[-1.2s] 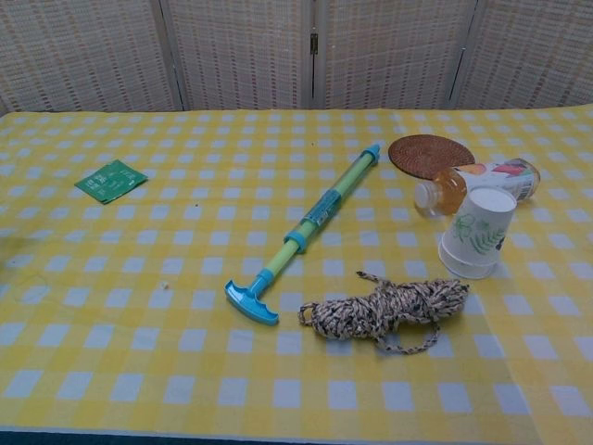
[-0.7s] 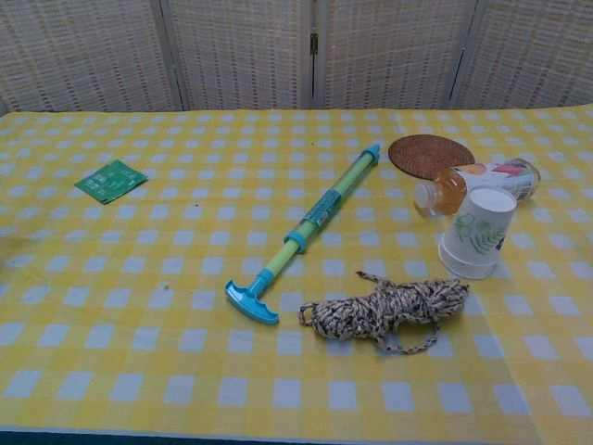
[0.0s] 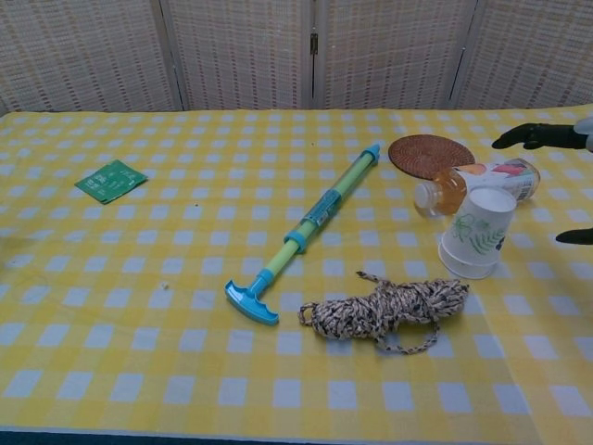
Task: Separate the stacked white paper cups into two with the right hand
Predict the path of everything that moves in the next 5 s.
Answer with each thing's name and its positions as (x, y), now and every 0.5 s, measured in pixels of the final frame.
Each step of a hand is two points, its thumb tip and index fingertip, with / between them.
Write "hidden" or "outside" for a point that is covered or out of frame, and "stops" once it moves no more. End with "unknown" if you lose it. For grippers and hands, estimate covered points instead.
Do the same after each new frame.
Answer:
white paper cup with green leaves: (479, 226) (479, 225) (479, 225) (479, 225) (491, 197) (534, 168) (560, 192) (540, 225) (530, 233) (528, 234) (524, 235)
right robot hand: (557, 238)/(493, 146) (509, 230)/(458, 172) (507, 216)/(464, 181) (503, 217)/(467, 190) (519, 187)/(482, 159) (564, 158)/(533, 126) (586, 185)/(563, 152) (571, 217)/(535, 187) (559, 225)/(524, 196) (556, 226)/(521, 198) (563, 222)/(520, 166)

